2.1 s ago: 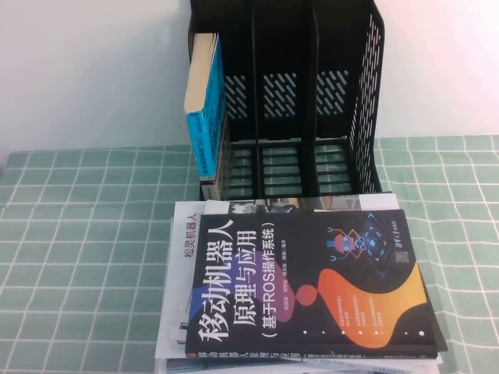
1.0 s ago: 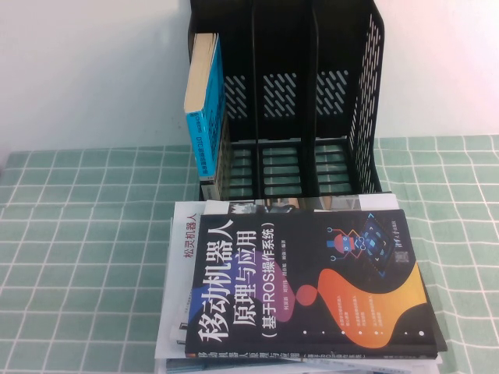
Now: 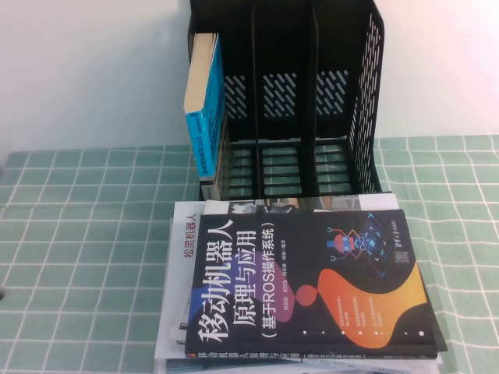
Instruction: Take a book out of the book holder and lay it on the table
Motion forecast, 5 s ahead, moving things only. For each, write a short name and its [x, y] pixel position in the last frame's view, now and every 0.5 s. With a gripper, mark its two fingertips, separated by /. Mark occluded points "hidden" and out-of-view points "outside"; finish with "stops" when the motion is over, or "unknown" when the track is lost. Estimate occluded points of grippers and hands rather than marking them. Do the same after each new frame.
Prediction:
blue and grey paperback book: [208, 117] [208, 117] [208, 117] [208, 117] [206, 118] [214, 118] [228, 119] [228, 122] [240, 120] [265, 114] [290, 108]
robot's left gripper: outside [150, 131]/[150, 130] [178, 111]/[178, 111] [193, 111]/[193, 111] [204, 104]/[204, 104] [169, 109]/[169, 109] [210, 125]/[211, 125] [230, 118]/[230, 118] [234, 110]/[234, 110] outside [122, 54]/[122, 54]
robot's right gripper: outside outside [310, 167]/[310, 165] [216, 142]/[246, 115] [203, 156]/[234, 136] [198, 155]/[229, 134] [204, 162]/[235, 145] [215, 146]/[234, 137] [233, 122]/[247, 116] [239, 43]/[256, 35] outside

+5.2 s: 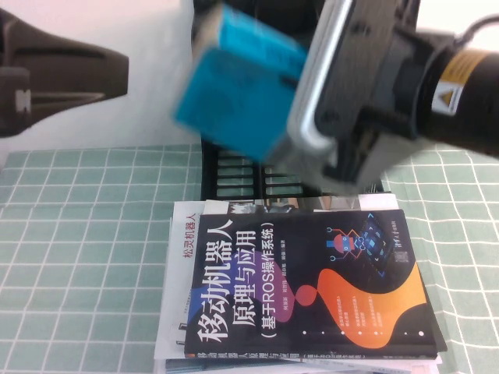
blue and grey paperback book: [300, 105] [303, 210] [303, 239] [304, 252] [304, 263] [304, 273] stops
robot's left gripper: [128, 78]/[128, 78] [132, 107]/[132, 107] [131, 132]/[131, 132] [102, 107]/[102, 107] [2, 103]/[2, 103] [24, 298]/[24, 298] [80, 369]/[80, 369] outside outside outside outside
robot's right gripper: [285, 69]/[294, 45] [269, 232]/[267, 210] [255, 305]/[253, 284] [250, 355]/[249, 305] [476, 78]/[476, 77] outside outside outside stops

